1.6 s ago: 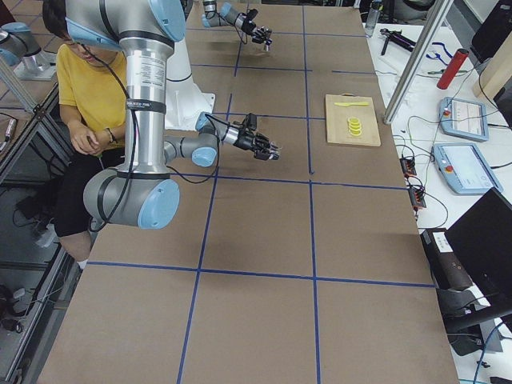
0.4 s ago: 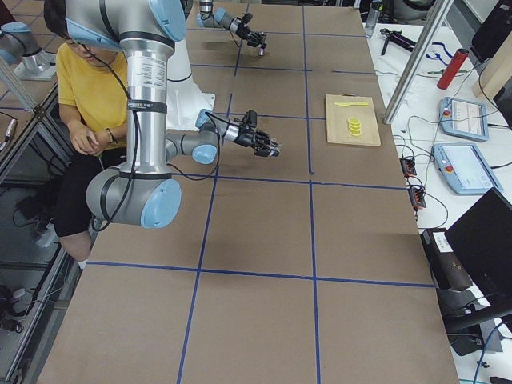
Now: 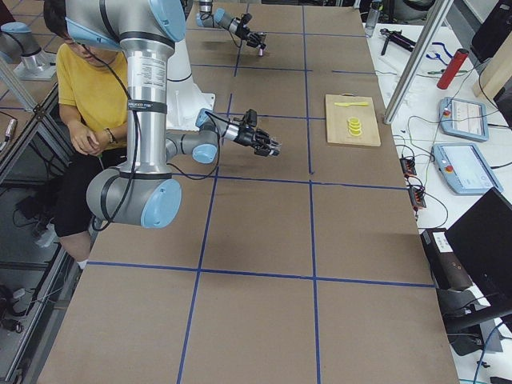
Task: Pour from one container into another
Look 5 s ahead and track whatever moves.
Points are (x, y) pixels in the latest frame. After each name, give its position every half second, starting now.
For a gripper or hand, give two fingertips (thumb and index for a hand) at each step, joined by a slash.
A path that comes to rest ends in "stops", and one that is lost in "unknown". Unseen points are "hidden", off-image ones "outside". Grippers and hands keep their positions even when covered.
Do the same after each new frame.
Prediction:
human hand on the left: (98, 142)/(96, 150) (98, 142)/(95, 150) (98, 141)/(94, 149) (98, 140)/(94, 148) (98, 143)/(94, 151) (98, 145)/(94, 154) (97, 145)/(94, 153) (96, 143)/(93, 151) (95, 147)/(92, 155) (94, 151)/(90, 160) (93, 154)/(89, 162)
human hand on the right: (90, 138)/(85, 146) (90, 136)/(85, 146) (90, 135)/(84, 145) (90, 135)/(84, 144) (90, 137)/(84, 146) (90, 139)/(85, 148) (89, 138)/(84, 148) (88, 138)/(83, 147) (89, 143)/(84, 153) (90, 151)/(85, 161) (90, 156)/(86, 166)
robot's left gripper: (262, 51)/(261, 52) (262, 51)/(261, 53) (262, 50)/(259, 54) (262, 48)/(257, 54) (259, 49)/(254, 55) (255, 48)/(249, 54) (256, 40)/(250, 47) (258, 34)/(253, 38) (264, 28)/(260, 33) (287, 29)/(284, 37) (308, 13)/(303, 23)

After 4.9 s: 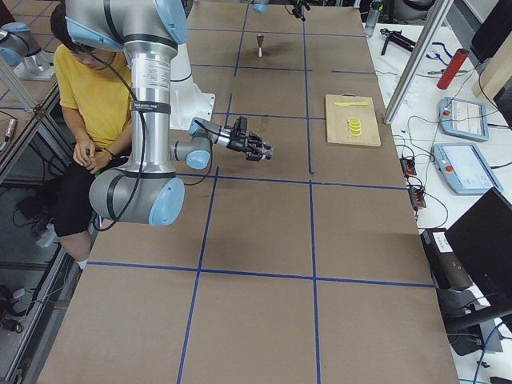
small clear glass cup: (267, 151) (266, 156) (265, 160) (264, 165) (263, 168) (261, 169) (261, 169) (261, 169) (261, 169) (261, 169) hidden
human hand on the left: (93, 155)/(89, 163) (92, 150)/(90, 158) (91, 146)/(91, 154) (78, 98)/(71, 93) (69, 62)/(59, 50) (78, 67)/(76, 68) (80, 69)/(80, 70) (76, 67)/(69, 55) (78, 67)/(69, 50) (74, 67)/(65, 49) outside
human hand on the right: (90, 157)/(86, 167) (90, 151)/(86, 161) (90, 146)/(85, 155) (86, 141)/(81, 151) (83, 138)/(78, 147) (83, 138)/(78, 147) (83, 138)/(79, 147) (83, 138)/(79, 147) (83, 138)/(79, 147) (83, 138)/(79, 147) outside
robot's left gripper: (305, 16)/(301, 26) (311, 6)/(306, 15) (310, 5)/(305, 13) (308, 4)/(304, 13) (308, 4)/(303, 12) stops
robot's right gripper: (270, 150)/(270, 158) (269, 154)/(269, 162) (268, 158)/(268, 166) (268, 165)/(267, 173) (268, 165)/(267, 174) (265, 160)/(265, 175) (264, 157)/(264, 173) (262, 156)/(261, 173) (259, 149)/(259, 167) (260, 153)/(260, 171) (279, 163)/(281, 180)

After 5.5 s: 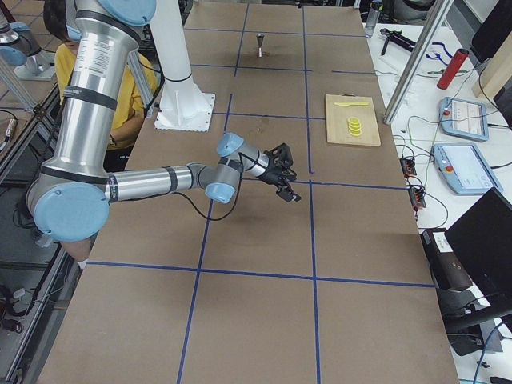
robot's left gripper: (301, 7)/(296, 13) (299, 5)/(294, 11) (297, 3)/(292, 10) (293, 1)/(289, 8) outside outside outside/(286, 0) outside/(284, 1) outside/(281, 1) stops
robot's right gripper: (295, 181)/(299, 199) (297, 202)/(306, 222) (284, 217)/(292, 242) (276, 222)/(280, 248) (281, 220)/(283, 246) (278, 220)/(280, 246) (282, 214)/(285, 240) (286, 209)/(290, 235) (286, 210)/(290, 236) (283, 215)/(288, 240) (280, 219)/(286, 244)

